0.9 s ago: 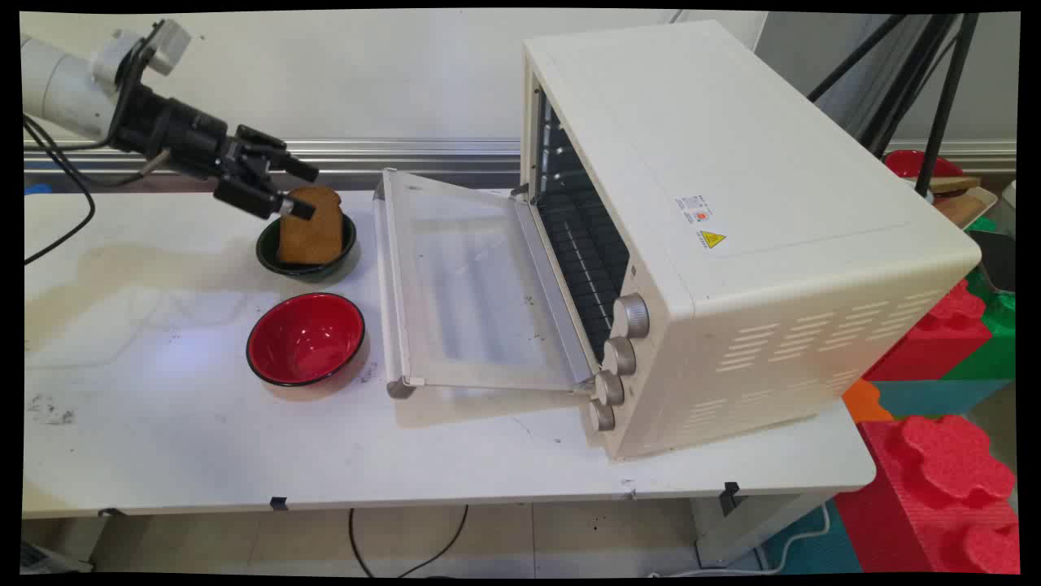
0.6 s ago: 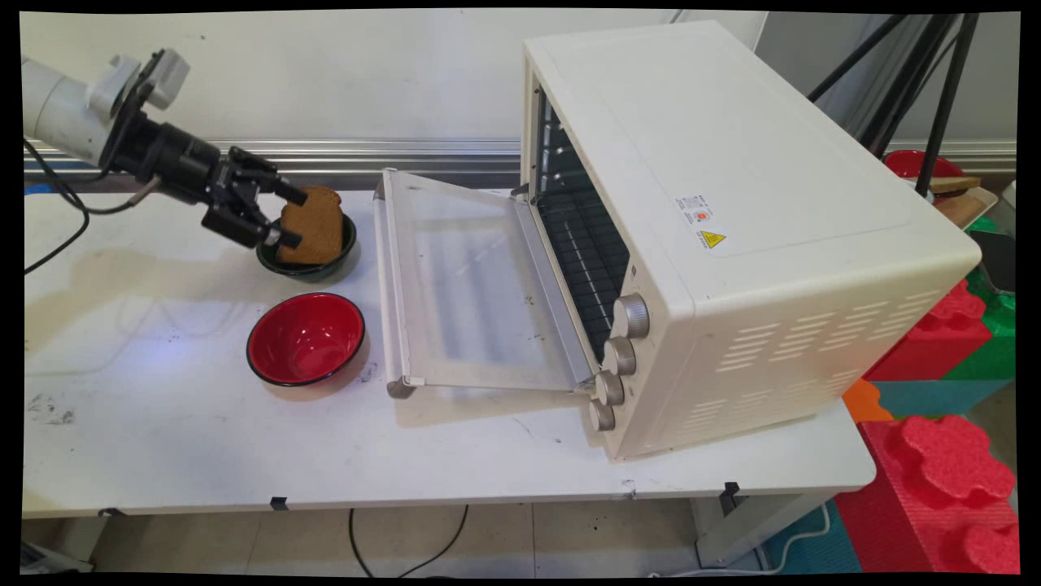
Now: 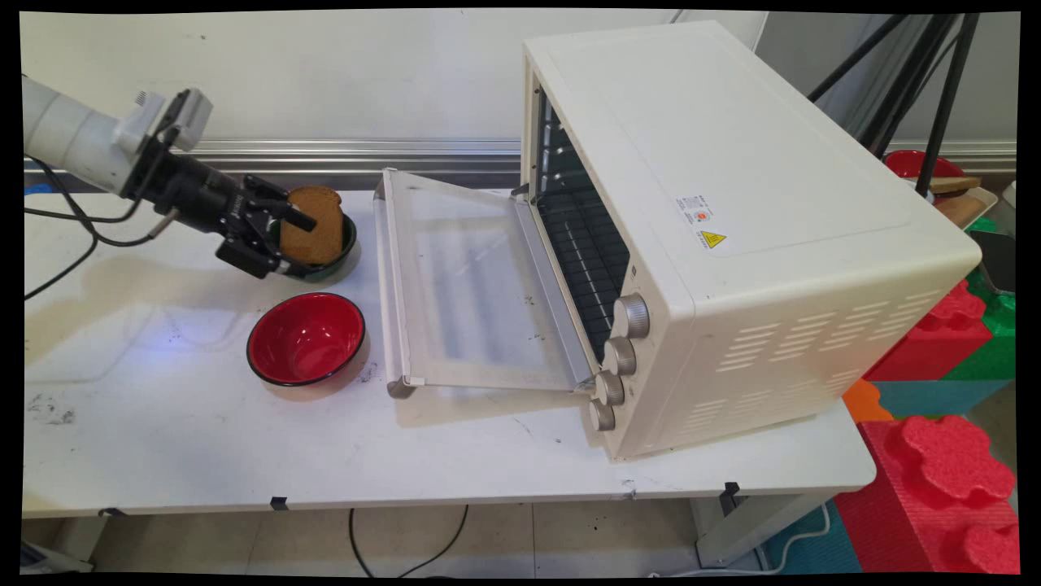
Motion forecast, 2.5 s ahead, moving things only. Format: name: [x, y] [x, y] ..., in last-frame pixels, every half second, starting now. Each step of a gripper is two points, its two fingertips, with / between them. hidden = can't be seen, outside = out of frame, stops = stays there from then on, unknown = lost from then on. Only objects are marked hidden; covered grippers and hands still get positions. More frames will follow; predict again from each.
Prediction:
glass oven door with white handle: [478, 283] [478, 283] [478, 283] [480, 280] [487, 267] [504, 251]
black two-finger gripper: [314, 225]/[298, 270] [348, 246]/[345, 278] [371, 266]/[366, 275] [385, 260]/[381, 266] [401, 225]/[398, 233] [433, 187]/[429, 195]

